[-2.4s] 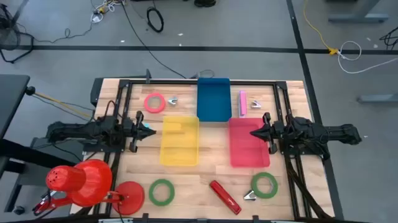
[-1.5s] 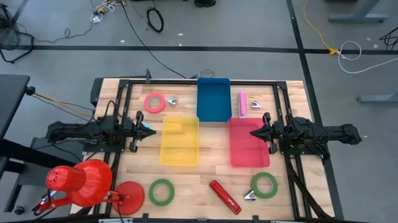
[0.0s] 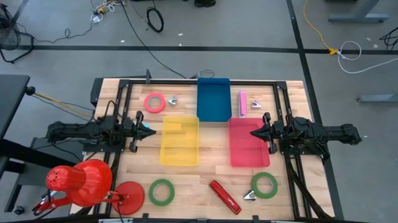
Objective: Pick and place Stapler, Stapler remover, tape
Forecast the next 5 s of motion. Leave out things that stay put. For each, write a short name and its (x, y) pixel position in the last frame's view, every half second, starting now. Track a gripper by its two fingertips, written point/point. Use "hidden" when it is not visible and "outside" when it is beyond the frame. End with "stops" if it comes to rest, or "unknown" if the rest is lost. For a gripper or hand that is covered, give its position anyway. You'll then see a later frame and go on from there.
robot's right gripper: (250, 133)/(250, 133) (250, 133)/(250, 133) (250, 133)/(250, 133) (250, 133)/(250, 133) (250, 133)/(250, 133) (250, 132)/(250, 132) (252, 126)/(252, 126) (260, 119)/(260, 119) (265, 108)/(265, 108) (264, 103)/(264, 103) (255, 108)/(255, 107)

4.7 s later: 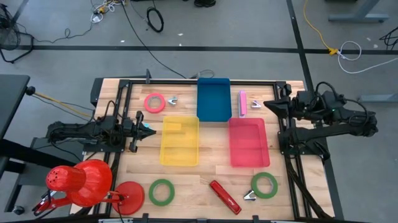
robot's right gripper: (262, 104)/(262, 104) (252, 104)/(252, 104) (251, 91)/(251, 91) (247, 86)/(247, 86) (243, 83)/(243, 83) (243, 79)/(243, 79) (243, 86)/(244, 86) (243, 95)/(250, 93) (240, 100)/(251, 98) (239, 102)/(249, 102) (237, 102)/(247, 103)

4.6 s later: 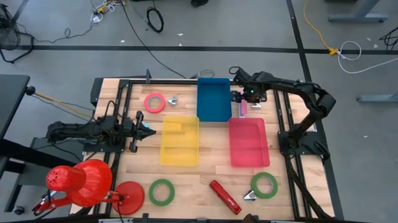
pink stapler: (243, 103) (243, 103) (243, 103) (243, 103) (243, 102) (244, 100) (239, 86) (232, 87) (226, 92) (222, 97) (222, 101)
robot's right gripper: (239, 102)/(249, 103) (237, 101)/(246, 102) (240, 104)/(248, 105) (240, 104)/(246, 104) (241, 104)/(245, 104) (241, 99)/(246, 100) (237, 86)/(242, 86) (228, 79)/(233, 80) (220, 89)/(225, 89) (219, 98)/(224, 97) (220, 100)/(224, 100)

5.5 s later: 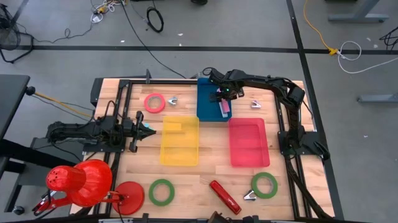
robot's right gripper: (219, 101)/(227, 100) (219, 97)/(228, 95) (221, 96)/(230, 94) (224, 92)/(232, 91) (237, 92)/(244, 91) (246, 96)/(254, 96) (249, 100)/(256, 98) (251, 105)/(254, 98) (252, 101)/(259, 97) (255, 106)/(260, 100) (258, 114)/(260, 107)

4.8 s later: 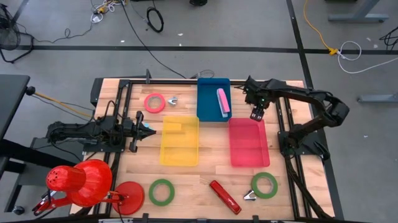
robot's right gripper: (257, 113)/(260, 106) (258, 113)/(260, 105) (253, 113)/(255, 105) (252, 111)/(254, 105) (253, 106)/(255, 100) (254, 104)/(257, 99) (254, 104)/(257, 100) (253, 103)/(256, 98) stops

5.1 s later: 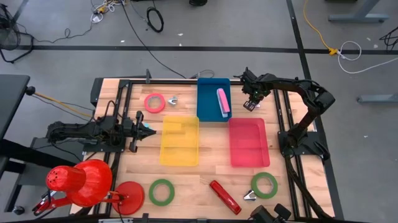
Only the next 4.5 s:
pink and silver staple remover: (256, 105) (256, 103) (256, 101) (255, 102) (253, 105) (251, 109) (247, 120) (245, 128) (243, 134) (243, 138)
robot's right gripper: (254, 101)/(255, 100) (255, 100)/(255, 100) (257, 96)/(257, 96) (258, 95)/(258, 95) (257, 97)/(257, 97) (250, 103)/(250, 103) (246, 115)/(246, 115) (243, 127)/(243, 127) (241, 133)/(241, 133) (241, 136)/(241, 135)

